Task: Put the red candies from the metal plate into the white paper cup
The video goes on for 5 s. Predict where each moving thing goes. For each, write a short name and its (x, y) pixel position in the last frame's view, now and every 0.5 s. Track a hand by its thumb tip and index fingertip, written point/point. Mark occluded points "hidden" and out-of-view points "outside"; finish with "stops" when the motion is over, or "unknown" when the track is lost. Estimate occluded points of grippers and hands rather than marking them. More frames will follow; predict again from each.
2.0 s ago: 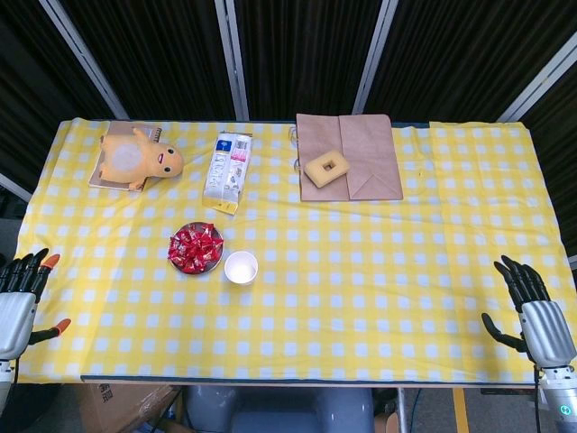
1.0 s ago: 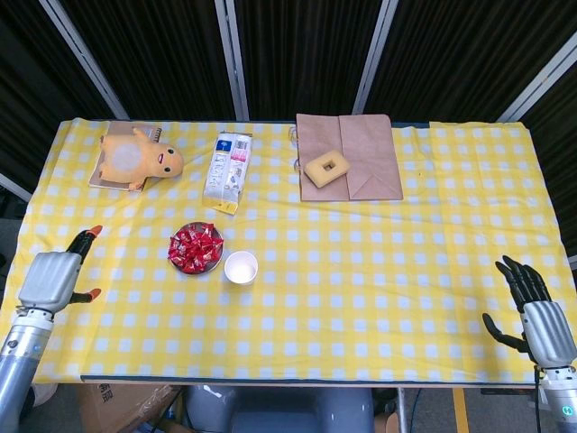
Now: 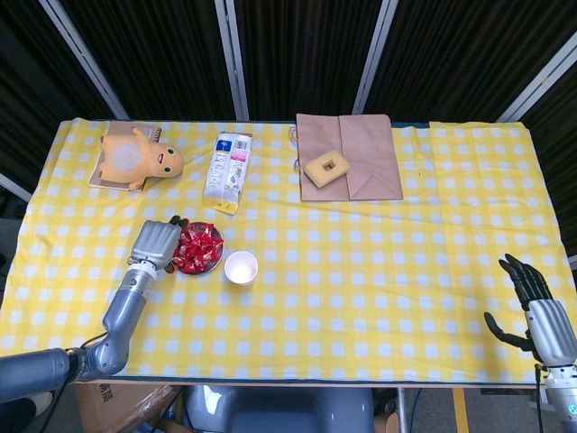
red wrapped candy: (192, 244) (192, 244) (194, 244) (195, 246) (198, 248) (199, 248) (200, 249) hidden hidden hidden (224, 244)
red wrapped candy: (188, 265) (189, 265) (190, 265) (193, 266) (198, 270) stops
left robot hand: (172, 270)/(188, 222) (177, 270)/(191, 222) (182, 269)/(195, 225) (185, 267)/(197, 224) (188, 266)/(199, 226) (189, 265)/(200, 227) (193, 265)/(204, 232) (194, 262)/(203, 235) (193, 260)/(202, 233) (192, 251)/(201, 227) (215, 253)/(225, 227)

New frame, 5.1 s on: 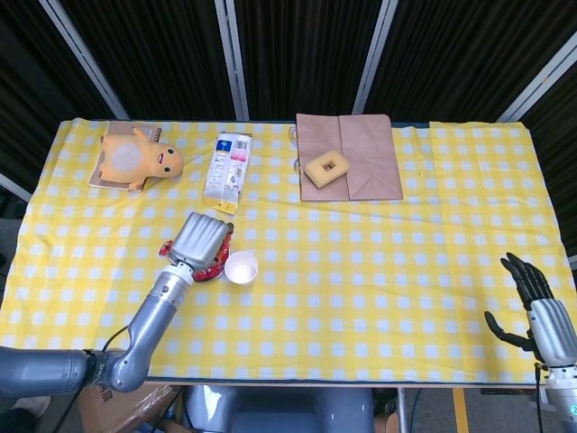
red wrapped candy: (224, 244) (242, 265) (244, 271) stops
left robot hand: (221, 254)/(232, 227) (237, 276)/(253, 245) (224, 274)/(242, 238) (198, 262)/(215, 220) (192, 272)/(209, 231) (196, 272)/(215, 227) (196, 272)/(213, 234) (196, 270)/(210, 240) (196, 267)/(210, 237) (198, 261)/(213, 234) (197, 255)/(211, 228)

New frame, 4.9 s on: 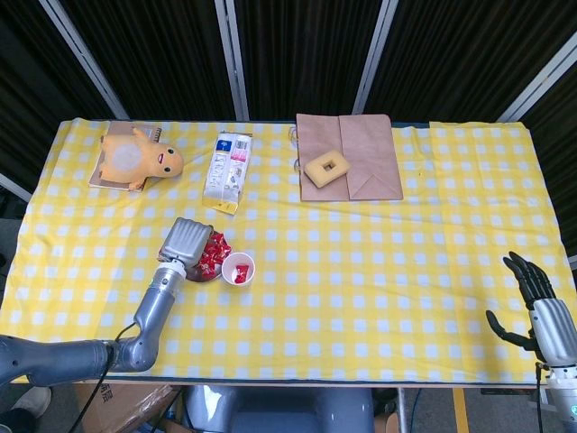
red wrapped candy: hidden (204, 242) (234, 252) (247, 262) (243, 268) stops
red wrapped candy: hidden (188, 264) (170, 272) (170, 272) (170, 272) (170, 272) hidden (170, 274) hidden hidden hidden
left robot hand: (197, 257)/(212, 230) (197, 248)/(209, 220) (225, 257)/(241, 229) (240, 268)/(255, 240) (235, 273)/(251, 245) (234, 282)/(254, 245) (204, 263)/(222, 222) (184, 272)/(200, 227) stops

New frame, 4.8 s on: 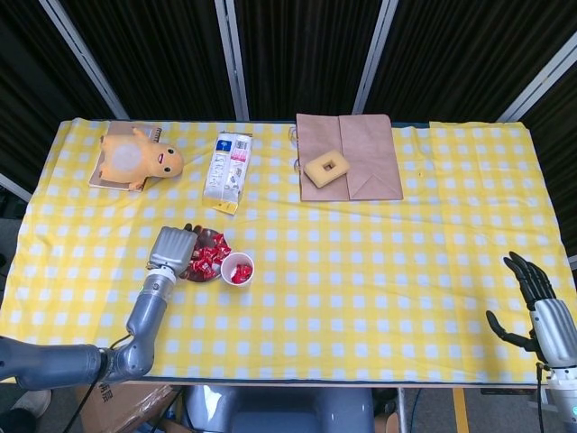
left robot hand: (187, 274)/(200, 229) (189, 273)/(201, 234) (191, 273)/(203, 240) (191, 271)/(204, 241) (189, 264)/(202, 238) (188, 255)/(200, 230) (189, 245)/(202, 222) (204, 247)/(218, 223) (231, 263)/(245, 240) (237, 269)/(252, 243) (234, 272)/(251, 239)

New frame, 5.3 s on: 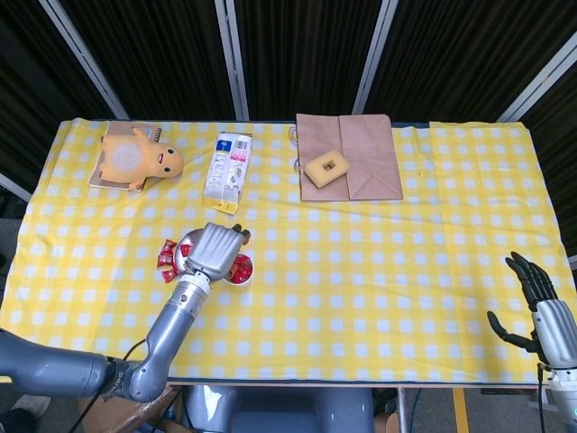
red wrapped candy: (168, 248) hidden (168, 248) (168, 248) (169, 252) (168, 259) (170, 262) (171, 264) (171, 264) (162, 255) (196, 247)
left robot hand: (232, 273)/(249, 235) (187, 267)/(201, 220) (158, 279)/(169, 230) (156, 277)/(166, 232) (161, 278)/(171, 237) (160, 277)/(170, 244) (159, 274)/(166, 246) (159, 273)/(167, 247) (165, 274)/(174, 249) (158, 267)/(166, 242) (188, 261)/(199, 232)

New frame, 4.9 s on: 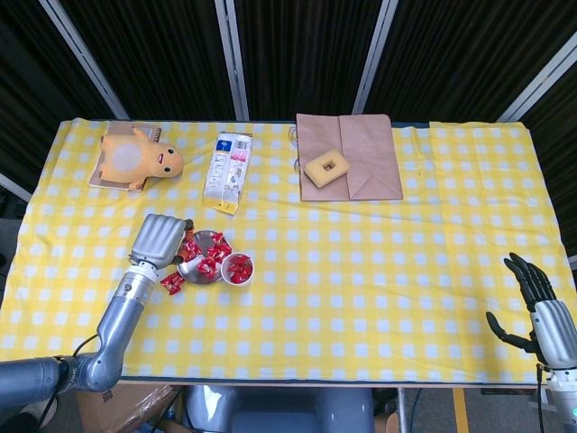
red wrapped candy: (188, 246) (234, 255) (243, 261) (238, 264) stops
left robot hand: (181, 260)/(191, 230) (226, 271)/(238, 242) (235, 279)/(248, 250) (232, 278)/(244, 245) (209, 280)/(222, 239) (173, 296)/(189, 253) (167, 301)/(181, 260) (170, 302)/(181, 263) (170, 303)/(182, 266) (169, 303)/(179, 265) (165, 302)/(175, 263)

